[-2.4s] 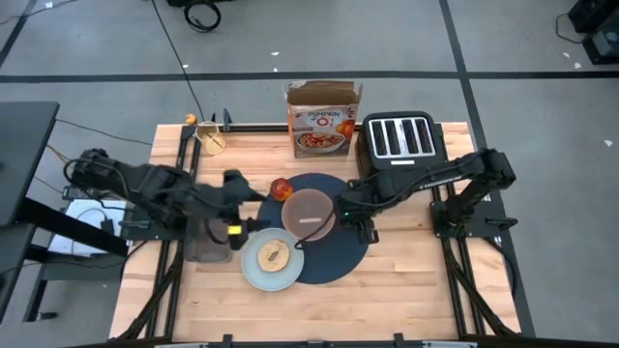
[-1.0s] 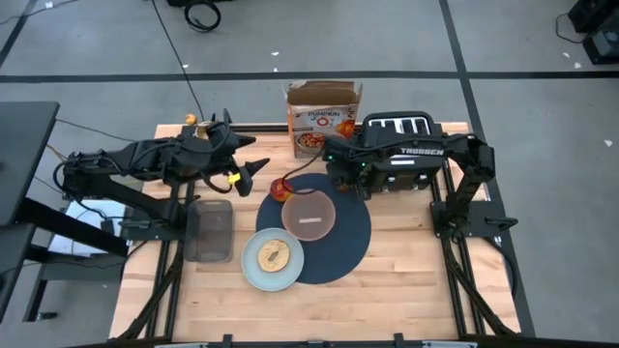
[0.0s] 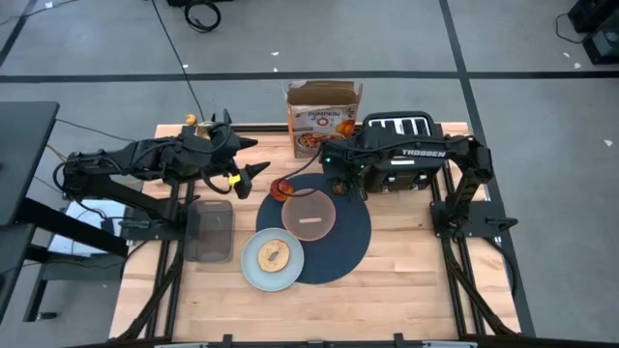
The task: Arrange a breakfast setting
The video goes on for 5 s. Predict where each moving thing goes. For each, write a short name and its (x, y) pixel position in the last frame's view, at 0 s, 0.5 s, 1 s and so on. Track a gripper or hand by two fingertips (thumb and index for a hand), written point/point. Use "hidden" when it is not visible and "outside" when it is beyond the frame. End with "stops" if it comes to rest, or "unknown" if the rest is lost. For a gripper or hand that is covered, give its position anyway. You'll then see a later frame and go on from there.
robot's left gripper: (260, 142)/(271, 163) (267, 164)/(273, 188) (233, 172)/(238, 194) (235, 173)/(239, 196) (229, 164)/(238, 184) (203, 128)/(224, 129) (196, 126)/(213, 116) (189, 137)/(203, 124) (199, 130)/(208, 115) (208, 117)/(218, 105) (193, 124)/(202, 111)
robot's right gripper: (344, 186)/(341, 176) (315, 208)/(312, 194) (315, 237)/(310, 225) (316, 246)/(311, 234) (314, 225)/(311, 211) (321, 163)/(326, 146) (344, 137)/(349, 120) (361, 113)/(365, 95) (357, 103)/(360, 87) (348, 99)/(351, 84) (348, 101)/(352, 86)

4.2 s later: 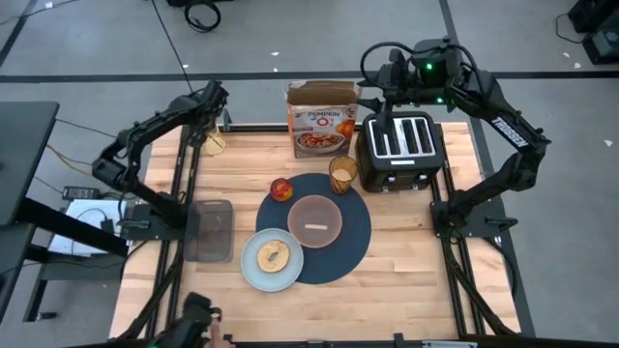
wooden spoon: (204, 131) (204, 131) (204, 131) (204, 131) (204, 131) (204, 131) (203, 132) (202, 132) (203, 131) (205, 125) (201, 115)
hand on the left: (216, 320)/(203, 324) (211, 315)/(198, 320) (207, 310)/(193, 316) (206, 308)/(192, 314) (207, 309)/(193, 315) (209, 309)/(195, 314) (211, 309)/(196, 314) (213, 312)/(199, 315) (217, 318)/(202, 320) (224, 329)/(209, 330) outside
robot's left gripper: (204, 132)/(213, 116) (198, 120)/(208, 108) (195, 129)/(203, 117) (189, 129)/(195, 118) (195, 128)/(198, 122) (193, 127)/(197, 121) (194, 129)/(197, 123) (194, 129)/(195, 127) (197, 126)/(198, 125) (200, 120)/(201, 119) (194, 105)/(196, 104)

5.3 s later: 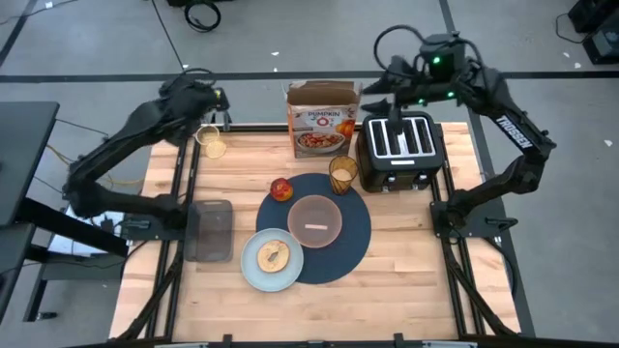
wooden spoon: (198, 108) (222, 111) (245, 114) (269, 117) (294, 120) (319, 123) (333, 161) (347, 200) (355, 224) stops
robot's left gripper: (199, 95)/(200, 95) (240, 94)/(241, 95) (270, 108)/(270, 109) (279, 112)/(279, 113) (277, 109)/(278, 110) (240, 112)/(248, 128) (229, 126)/(237, 142) (239, 137)/(246, 153) (250, 143)/(257, 160) stops
robot's right gripper: (359, 107)/(360, 92) (315, 138)/(314, 123) (278, 139)/(287, 121) (280, 130)/(288, 119) (282, 123)/(283, 121) (312, 126)/(313, 125) (372, 233)/(374, 232) (362, 249)/(364, 249) (358, 227)/(359, 228) (354, 235)/(355, 235) (353, 235)/(358, 235)

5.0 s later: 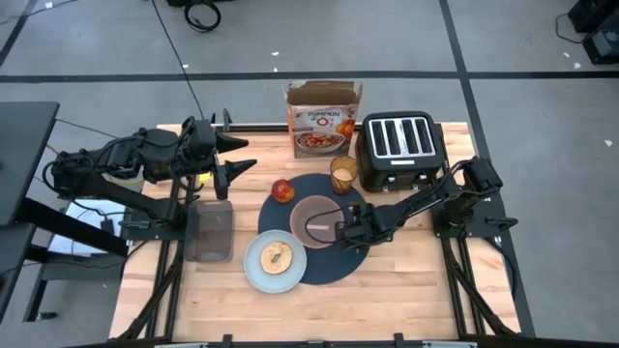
Pumpkin O's cereal box: (322, 120) (322, 120) (322, 120) (322, 120) (322, 119) (322, 119) (320, 115) (308, 89) (311, 164) (337, 233) (361, 265)
robot's left gripper: (251, 143)/(257, 161) (249, 141)/(256, 159) (250, 134)/(257, 150) (264, 119)/(275, 136) (266, 114)/(278, 130) (265, 119)/(277, 136) (259, 121)/(273, 138) (242, 136)/(253, 154) (221, 129)/(229, 151) (237, 162)/(239, 185) (273, 222)/(278, 245)
robot's right gripper: (353, 235)/(358, 235) (355, 225)/(361, 225) (350, 186)/(355, 181) (340, 120)/(346, 104) (333, 113)/(335, 96) (329, 117)/(330, 109) (329, 105)/(329, 105) (331, 86)/(331, 86) (333, 148)/(333, 148) (364, 233)/(364, 233) (381, 265)/(381, 265)

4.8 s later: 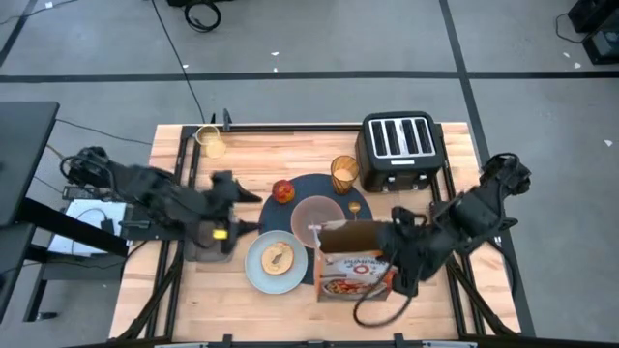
Pumpkin O's cereal box: (356, 261) (368, 271) (372, 275) (373, 275) (375, 275) (376, 275) (377, 275) (377, 275) (377, 275) (376, 277) (370, 279)
robot's left gripper: (263, 201)/(266, 224) (287, 246)/(293, 267) (298, 273)/(306, 295) (301, 269)/(309, 292) (306, 270)/(313, 294) (310, 277)/(312, 304) (305, 286)/(307, 313) (308, 282)/(308, 309) (311, 276)/(312, 303) (324, 279)/(326, 304) (330, 274)/(334, 298)
robot's right gripper: (376, 258)/(376, 258) (388, 276)/(388, 276) (388, 283)/(388, 280) (391, 297)/(389, 280) (386, 310)/(381, 289) (386, 291)/(379, 269) (443, 249)/(438, 231) (446, 284)/(438, 257) (417, 284)/(412, 254) (401, 286)/(394, 255) (391, 282)/(386, 261)

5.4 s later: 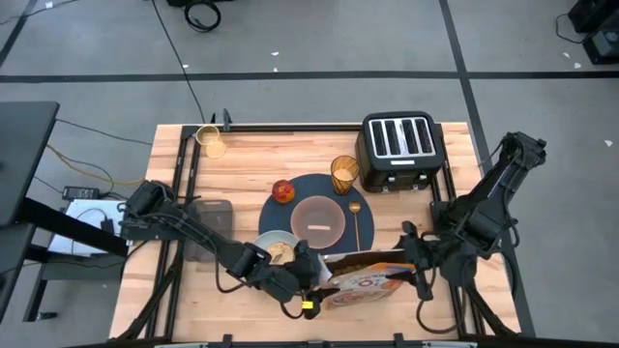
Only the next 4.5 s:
Pumpkin O's cereal box: (365, 277) (361, 276) (358, 262) (334, 231) (309, 190) (305, 167) (308, 163) stops
robot's left gripper: (334, 267)/(340, 291) (339, 258)/(345, 277) (339, 260)/(339, 261) (310, 242)/(310, 242) (273, 194)/(273, 195) (266, 176)/(266, 176) (267, 174)/(267, 174) (270, 167)/(270, 167) (269, 167)/(269, 167) (273, 176)/(273, 176)
robot's right gripper: (385, 276)/(382, 257) (381, 275)/(378, 256) (392, 272)/(384, 245) (428, 244)/(415, 217) (394, 234)/(391, 209) (371, 208)/(365, 183) (376, 196)/(370, 167) (364, 203)/(353, 176) (356, 208)/(344, 178) (354, 211)/(338, 180)

